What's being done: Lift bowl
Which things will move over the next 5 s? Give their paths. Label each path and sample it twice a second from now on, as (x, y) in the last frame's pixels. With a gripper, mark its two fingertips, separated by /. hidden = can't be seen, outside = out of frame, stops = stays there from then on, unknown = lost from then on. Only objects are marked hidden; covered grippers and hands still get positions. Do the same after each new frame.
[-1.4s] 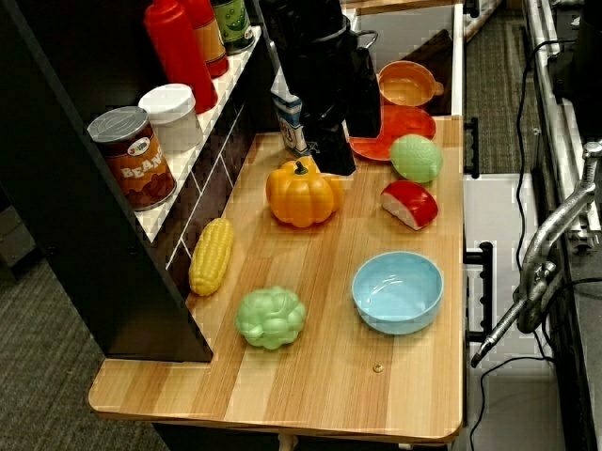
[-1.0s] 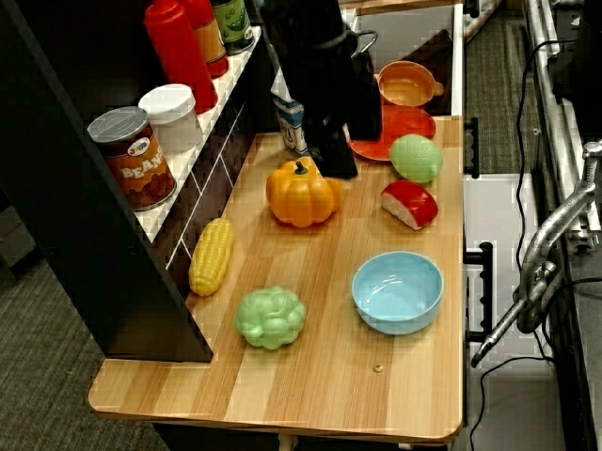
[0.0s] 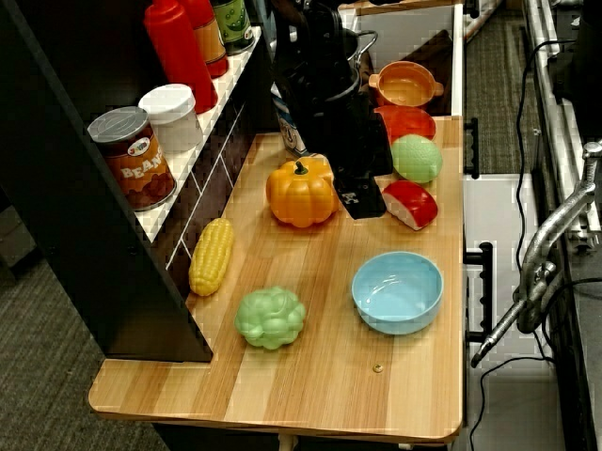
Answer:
light blue bowl: (397, 292) (397, 292) (397, 292) (396, 293) (394, 293) (395, 288) (387, 268) (366, 224) (349, 183) (332, 142) (326, 130)
black robot gripper: (369, 215)/(379, 173) (381, 243)/(388, 199) (393, 270)/(397, 226) (396, 276)/(399, 245) (393, 267)/(395, 259) (394, 260)/(396, 252) (387, 237)/(389, 230) (366, 193)/(369, 186) (350, 151)/(353, 145) (333, 110)/(337, 103) (329, 97)/(332, 90)

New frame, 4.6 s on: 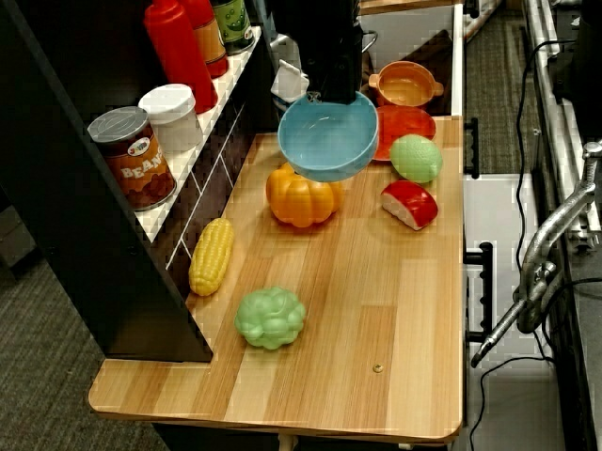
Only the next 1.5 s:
light blue bowl: (328, 134) (326, 129) (323, 124) (321, 120)
black robot gripper: (330, 101)/(334, 95) (328, 96)/(332, 89) (326, 90)/(330, 83) (325, 86)/(328, 79)

